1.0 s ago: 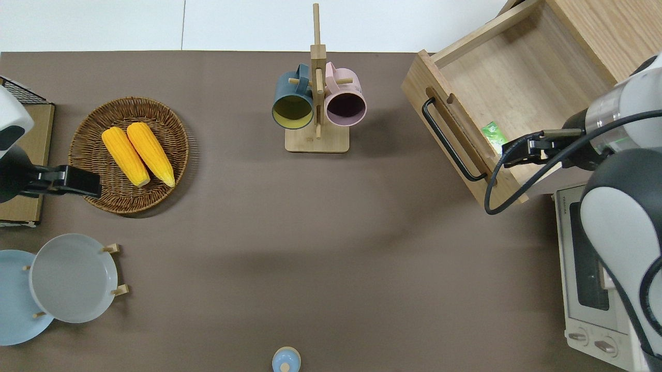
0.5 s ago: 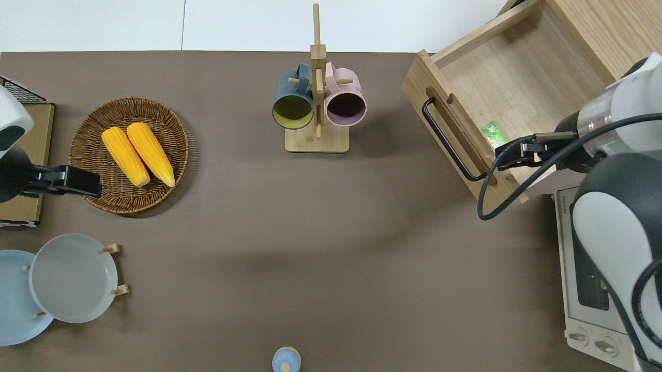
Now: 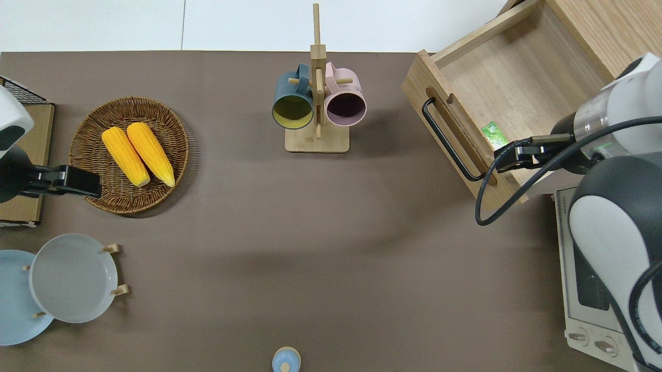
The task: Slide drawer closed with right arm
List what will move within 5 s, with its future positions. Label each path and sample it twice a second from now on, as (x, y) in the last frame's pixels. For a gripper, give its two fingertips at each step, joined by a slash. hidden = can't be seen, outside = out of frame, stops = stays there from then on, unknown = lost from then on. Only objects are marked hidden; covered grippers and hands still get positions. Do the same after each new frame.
wooden drawer with black handle: (514, 97) (514, 97) (514, 97) (514, 97) (514, 97) (514, 97) (514, 97) (515, 96) (522, 92) (541, 81) (565, 67)
robot's right gripper: (549, 164)/(500, 167) (526, 168)/(517, 169) (526, 168)/(525, 168) (526, 173)/(525, 173) (467, 191)/(466, 191) (419, 193)/(419, 193) (412, 180)/(412, 179) (419, 168)/(419, 168) (434, 158)/(434, 158) (453, 144)/(453, 144) (479, 135)/(479, 135)

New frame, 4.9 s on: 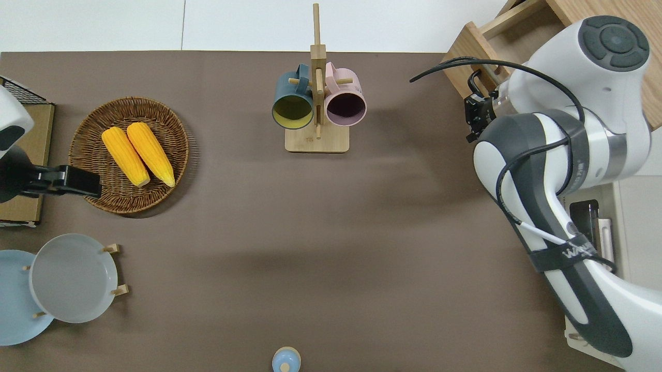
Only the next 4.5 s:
wooden drawer with black handle: (560, 70) (579, 59) (598, 49) (609, 42) (614, 39) stops
robot's right gripper: (471, 137)/(471, 137) (499, 127)/(499, 127) (518, 119)/(517, 119) (531, 112)/(531, 112) (531, 112)/(531, 112) (522, 111)/(522, 110) (491, 123)/(491, 122) (497, 152)/(496, 152) (519, 163)/(516, 163) (545, 162)/(506, 161)

